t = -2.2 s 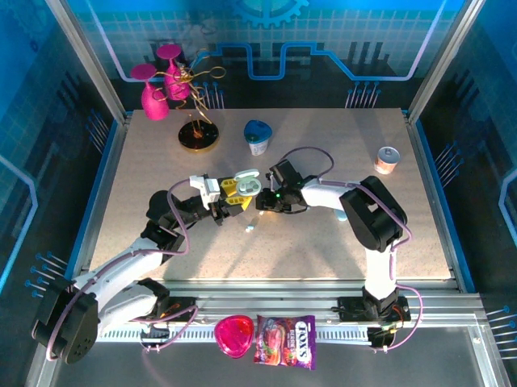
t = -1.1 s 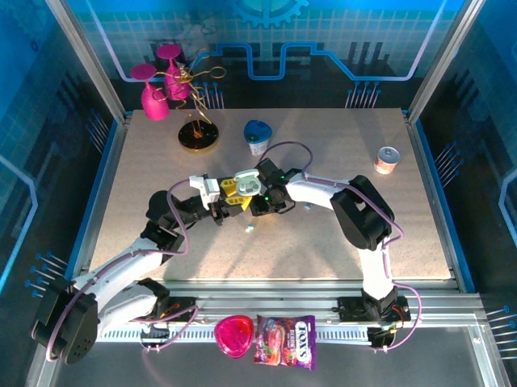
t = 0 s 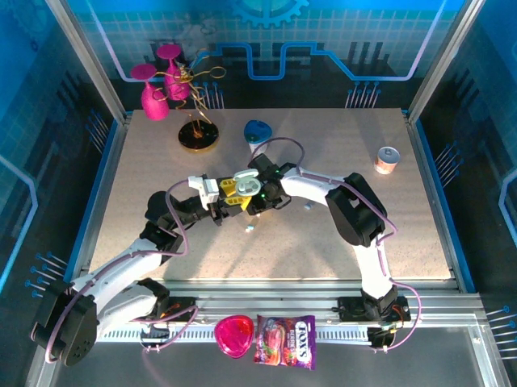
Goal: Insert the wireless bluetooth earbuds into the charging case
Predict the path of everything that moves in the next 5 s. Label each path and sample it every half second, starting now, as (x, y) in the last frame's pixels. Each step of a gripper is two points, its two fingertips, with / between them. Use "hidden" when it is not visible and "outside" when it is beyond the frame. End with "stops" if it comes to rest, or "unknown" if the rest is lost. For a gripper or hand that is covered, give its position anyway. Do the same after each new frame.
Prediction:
pale green charging case: (247, 184) (247, 184) (248, 184) (252, 184) (254, 185) (254, 184) (254, 181) (254, 181) (256, 184) (258, 190) (258, 193)
pale green earbud: (258, 214) hidden hidden hidden hidden hidden hidden hidden hidden (253, 192) hidden
robot's left gripper: (246, 184)/(249, 194) (246, 184)/(249, 194) (246, 184)/(250, 194) (250, 184)/(253, 193) (253, 188)/(256, 196) (253, 187)/(257, 195) (253, 186)/(257, 193) (253, 186)/(257, 193) (254, 184)/(257, 192) (257, 192)/(259, 201) (256, 192)/(258, 201)
robot's right gripper: (251, 212)/(258, 208) (253, 213)/(258, 211) (262, 210)/(266, 208) (293, 186)/(298, 184) (278, 177)/(283, 174) (262, 181)/(267, 178) (260, 182)/(264, 178) (257, 183)/(264, 177) (263, 181)/(285, 167) (267, 169)/(292, 161) (264, 177)/(287, 169)

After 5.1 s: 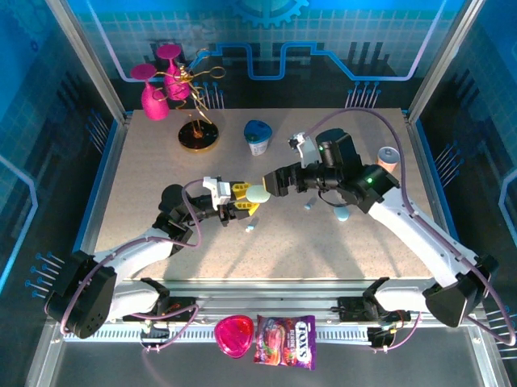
pale green charging case: (258, 193) (256, 191) (254, 189) (270, 175) (290, 161) (289, 163) (289, 167) (290, 169) stops
robot's left gripper: (256, 191)/(258, 201) (255, 187)/(257, 197) (253, 186)/(256, 196) (248, 176)/(258, 205) (245, 183)/(262, 205) (242, 180)/(262, 199) (242, 181)/(262, 199) (242, 180)/(262, 198) (251, 180)/(268, 202) (264, 180)/(277, 205) (265, 180)/(277, 205)
robot's right gripper: (265, 180)/(288, 171) (259, 187)/(268, 190) (255, 186)/(256, 189) (269, 174)/(270, 176) (293, 159)/(297, 161) (286, 159)/(291, 161) (286, 163)/(292, 165) (287, 166)/(296, 169) (308, 173)/(332, 176) (329, 209)/(352, 212) (323, 215)/(340, 217)

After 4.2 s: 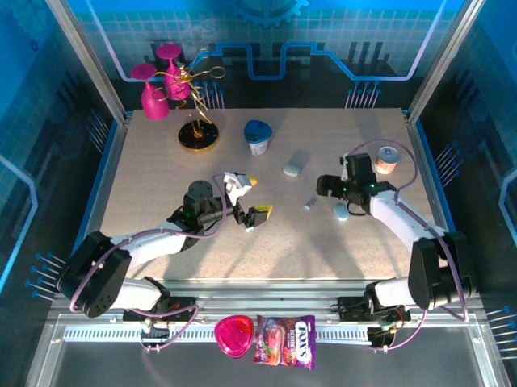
light blue charging case: (341, 212) hidden hidden hidden hidden (285, 200) (269, 208) stops
robot's left gripper: (257, 183)/(271, 206) (265, 180)/(277, 205) (265, 179)/(277, 205) (265, 179)/(277, 205) (264, 180)/(275, 205) (265, 188)/(268, 215) (266, 198)/(263, 224) (266, 204)/(262, 225) (266, 207)/(263, 221) (266, 209)/(264, 219) (266, 206)/(264, 216)
robot's right gripper: (322, 185)/(347, 189) (326, 211)/(347, 215) (326, 215)/(340, 217) (330, 214)/(339, 215) (313, 207)/(321, 204) (286, 207)/(290, 201) (271, 222)/(273, 214) (271, 222)/(273, 214) (270, 221)/(272, 213) (270, 222)/(272, 213) (271, 218)/(275, 203)

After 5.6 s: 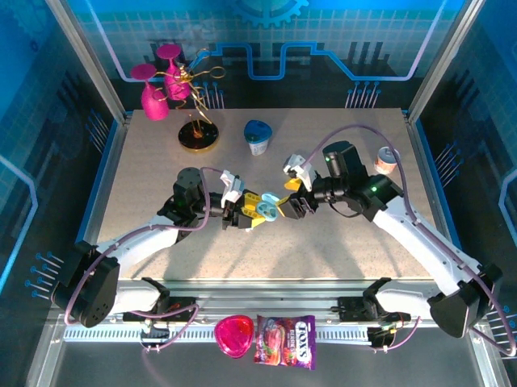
light blue charging case: (268, 207) (268, 199) (265, 194) stops
light blue earbud: hidden hidden hidden (307, 207) (307, 207) (307, 207) (307, 207) hidden hidden hidden (288, 188)
robot's left gripper: (266, 208)/(264, 217) (265, 199)/(265, 208) (259, 189)/(261, 199) stops
robot's right gripper: (277, 204)/(285, 188) (292, 190)/(307, 172) (315, 179)/(334, 178) (308, 193)/(321, 188) (302, 206)/(309, 199) (302, 209)/(306, 204) (305, 210)/(309, 204) (306, 208)/(308, 206) (308, 201)/(311, 198) (301, 189)/(304, 187) (291, 189)/(293, 187)

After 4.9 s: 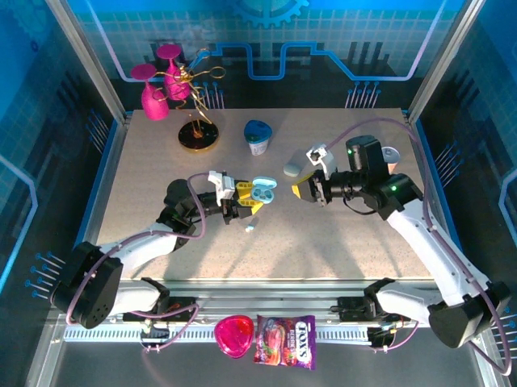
light blue charging case: (263, 191) (263, 190) (262, 189) (261, 188) (261, 186) (260, 185) (261, 185) stops
light blue earbud: (293, 187) (270, 192) (265, 191) (264, 190) (263, 189) (263, 189) (264, 189) (265, 189) (264, 186) stops
robot's left gripper: (260, 191)/(261, 200) (260, 190)/(261, 199) (260, 189)/(261, 199) (260, 189)/(261, 198) (259, 188)/(261, 197) (259, 187)/(261, 197) (259, 187)/(261, 196) (258, 185)/(260, 195) (257, 181)/(260, 191) stops
robot's right gripper: (294, 188)/(296, 186) (270, 194)/(272, 192) (269, 192)/(270, 190) (268, 192)/(270, 189) (266, 189)/(269, 186) (265, 190)/(270, 185) (268, 192)/(276, 181) (272, 191)/(283, 177) (267, 187)/(277, 180) (272, 185)/(286, 177) (269, 180)/(276, 176)

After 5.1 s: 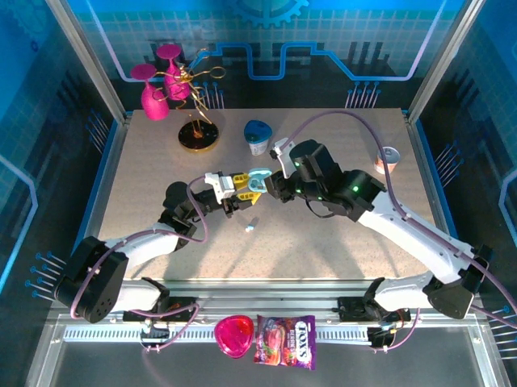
robot's right gripper: (268, 180)/(274, 177) (266, 182)/(271, 179) (266, 182)/(277, 176) (263, 182)/(272, 178) (263, 182)/(271, 179) (263, 177)/(273, 173) (258, 181)/(267, 177) stops

